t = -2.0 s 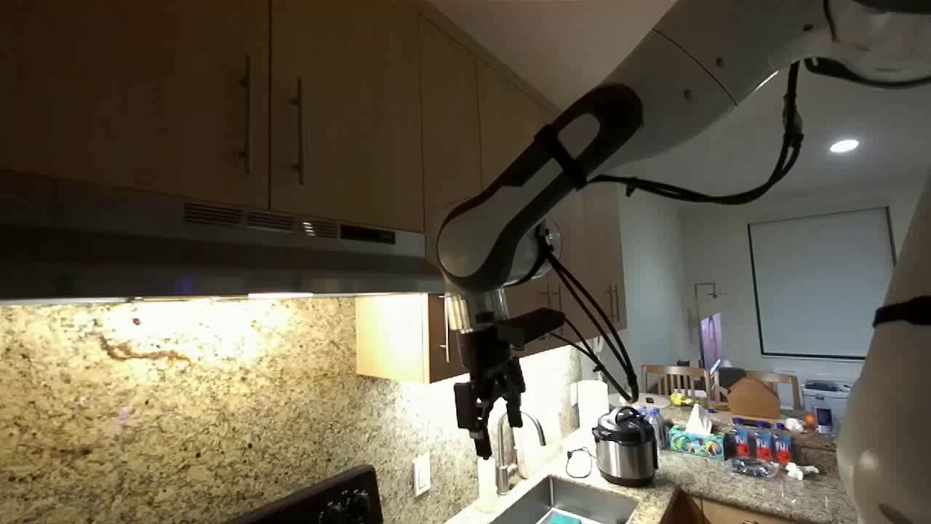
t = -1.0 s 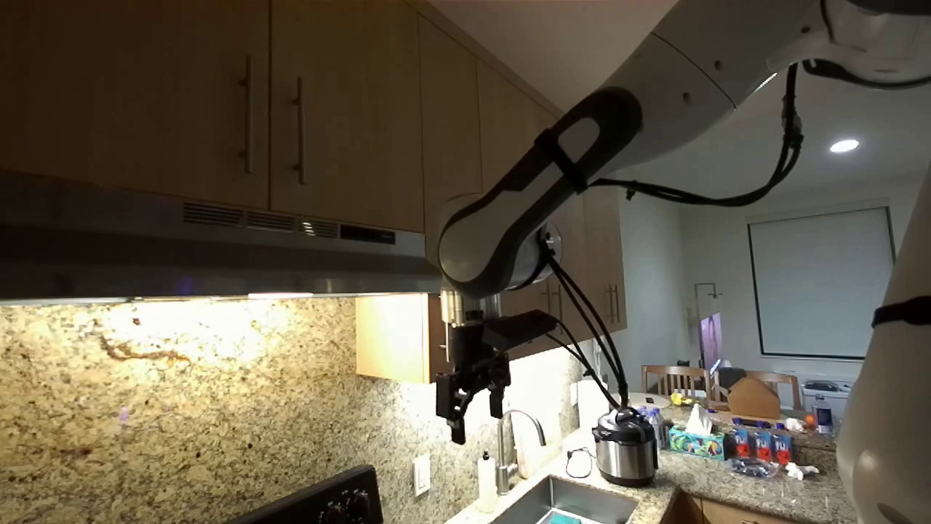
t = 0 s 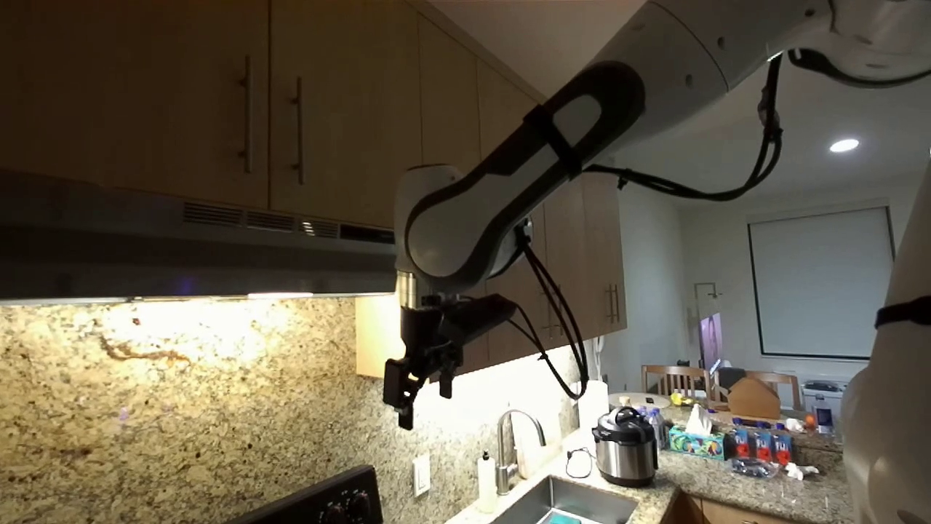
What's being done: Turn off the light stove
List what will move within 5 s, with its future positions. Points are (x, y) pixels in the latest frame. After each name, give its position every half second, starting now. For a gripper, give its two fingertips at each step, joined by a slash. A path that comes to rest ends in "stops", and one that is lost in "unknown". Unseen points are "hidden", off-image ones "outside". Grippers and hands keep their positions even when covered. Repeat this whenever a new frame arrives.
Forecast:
gripper: (445, 397)/(407, 425) (450, 368)/(415, 392) (461, 317)/(428, 336) (441, 274)/(407, 287) (413, 228)/(377, 238) (408, 220)/(373, 229) (403, 226)/(365, 232) (417, 227)/(378, 229) (417, 224)/(380, 225) (414, 230)/(379, 232) (416, 235)/(380, 237)

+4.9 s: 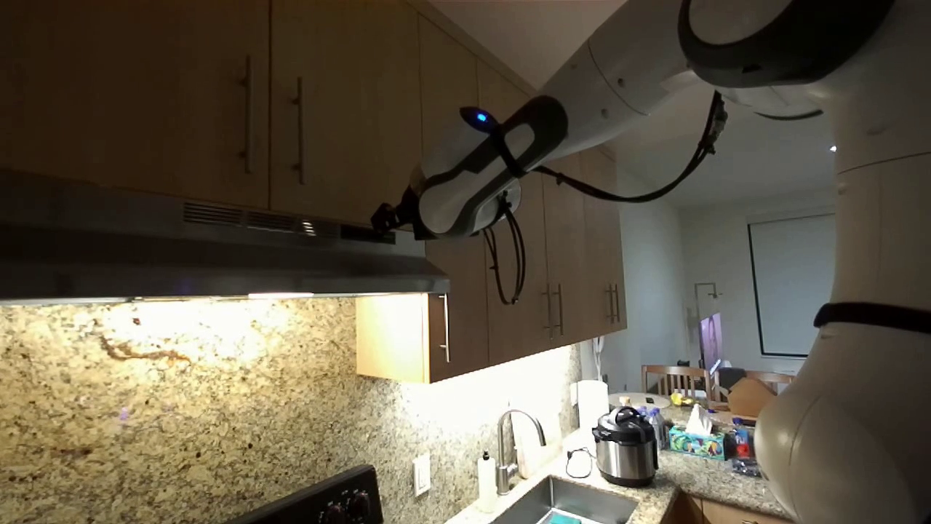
gripper: (414, 234)/(379, 236) (415, 229)/(381, 230) (403, 234)/(369, 234) (407, 238)/(374, 239) (417, 241)/(385, 243) (416, 233)/(383, 235) (420, 218)/(385, 220) (425, 230)/(389, 230) (433, 237)/(397, 239) (436, 236)/(400, 238) (446, 261)/(409, 265)

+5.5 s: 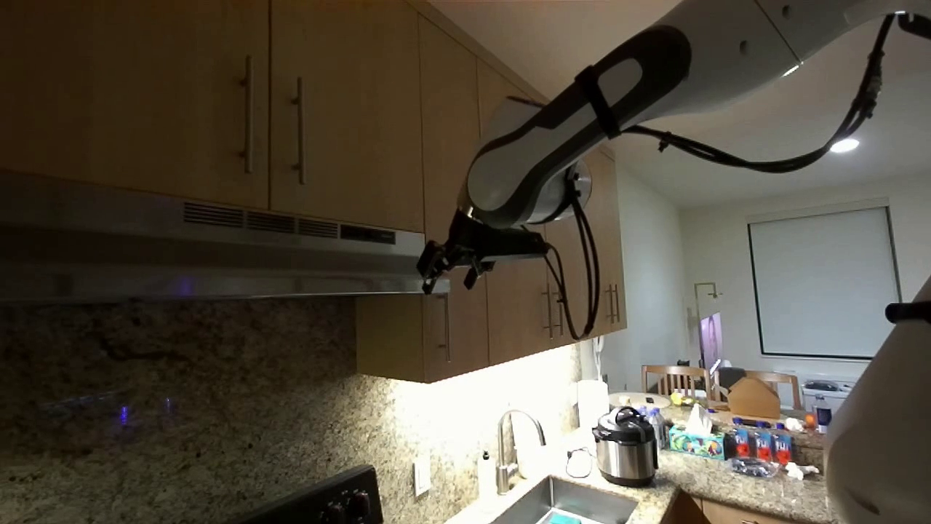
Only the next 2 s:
gripper: (465, 287)/(427, 291) (498, 327)/(461, 335) (493, 374)/(460, 389) (501, 385)/(472, 402) (501, 385)/(472, 402)

